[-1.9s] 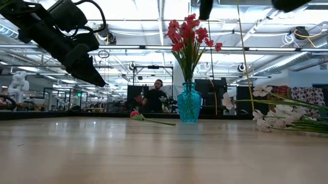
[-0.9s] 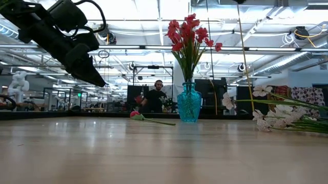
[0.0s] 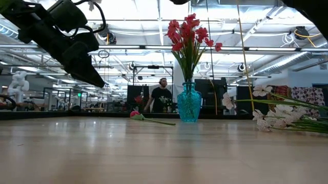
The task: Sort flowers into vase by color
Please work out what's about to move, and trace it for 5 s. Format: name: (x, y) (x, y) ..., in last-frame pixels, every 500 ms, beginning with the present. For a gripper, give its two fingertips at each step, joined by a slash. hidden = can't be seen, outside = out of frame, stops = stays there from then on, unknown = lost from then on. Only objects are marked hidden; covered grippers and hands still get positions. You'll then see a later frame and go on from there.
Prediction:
robot's left gripper: (103, 86)/(103, 84) (103, 86)/(103, 84) (102, 86)/(103, 84) (102, 86)/(103, 84) (100, 88)/(101, 86) (100, 89)/(100, 87) (109, 82)/(113, 79) (131, 83)/(138, 80) (138, 104)/(146, 102) (135, 120)/(144, 118) (134, 121)/(136, 121)
robot's right gripper: outside outside outside outside (132, 53)/(135, 56) (195, 91)/(196, 91) (234, 74)/(237, 75) (245, 96)/(248, 96) (243, 90)/(246, 90) stops

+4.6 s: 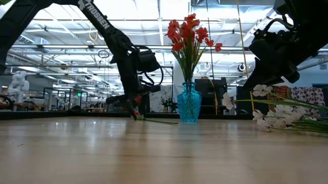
red rose with green stem: (148, 118) (142, 117) (137, 116) (127, 116) (133, 117) (132, 117) (134, 117) (144, 92) (153, 66) (159, 40) (167, 25)
robot's left gripper: (135, 121)/(144, 119) (134, 121)/(135, 121) (135, 110)/(135, 110) (134, 109)/(137, 108) (134, 109)/(140, 108) (142, 118)/(147, 119) (143, 122)/(143, 123) (149, 102)/(149, 102) (159, 60)/(159, 60) (159, 18)/(159, 18) (169, 12)/(169, 12)
robot's right gripper: (244, 89)/(247, 90) (244, 89)/(247, 90) (244, 89)/(247, 90) (244, 90)/(247, 91) (246, 103)/(248, 103) (244, 102)/(247, 102) (244, 102)/(247, 102) (240, 100)/(243, 101) (237, 97)/(241, 98) stops

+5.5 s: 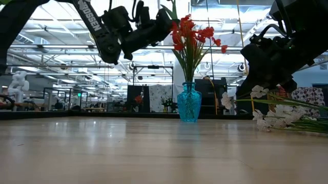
red rose with green stem: (177, 36) (179, 51) (181, 66) (180, 65) (178, 64) stops
robot's left gripper: (179, 20)/(179, 19) (187, 41)/(187, 41) (190, 56)/(191, 56) (188, 65)/(191, 64) (178, 69)/(182, 68) (156, 62)/(158, 61) (126, 54)/(126, 53) (106, 65)/(106, 65) (100, 59)/(100, 59) (87, 53)/(86, 53) (83, 45)/(83, 45)
robot's right gripper: (237, 96)/(240, 97) (237, 96)/(240, 97) (237, 96)/(240, 97) (237, 96)/(240, 97) (237, 96)/(240, 97) (237, 96)/(239, 98) (237, 98)/(239, 100) (231, 93)/(232, 93) (234, 97)/(235, 97) (243, 71)/(244, 71) (292, 60)/(292, 61)

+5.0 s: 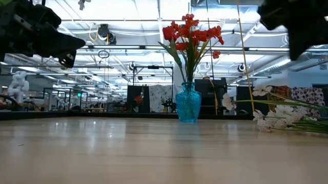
bunch of white flowers: (288, 114) (288, 114) (288, 114) (288, 114) (289, 115) (282, 117) (223, 89) (172, 40) (157, 10) hidden hidden
robot's left gripper: (83, 45)/(83, 45) (76, 41)/(76, 41) (74, 39)/(74, 39) (76, 44)/(76, 44) stops
robot's right gripper: (292, 60)/(292, 61) outside outside outside outside outside (238, 112)/(238, 112) (146, 4)/(146, 4) outside outside outside

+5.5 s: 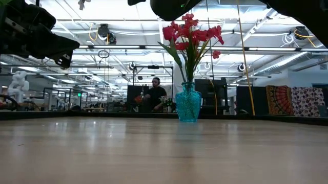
robot's right gripper: outside outside outside outside outside outside outside/(45, 2) (128, 46)/(128, 47) (215, 57)/(215, 57) (236, 52)/(236, 52) (242, 51)/(242, 51)

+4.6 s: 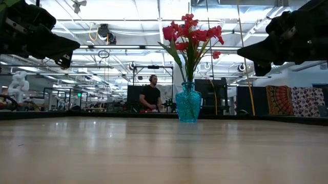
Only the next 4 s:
robot's right gripper: (236, 53)/(236, 53) (245, 51)/(245, 51) (255, 58)/(255, 58) (257, 67)/(257, 67) stops

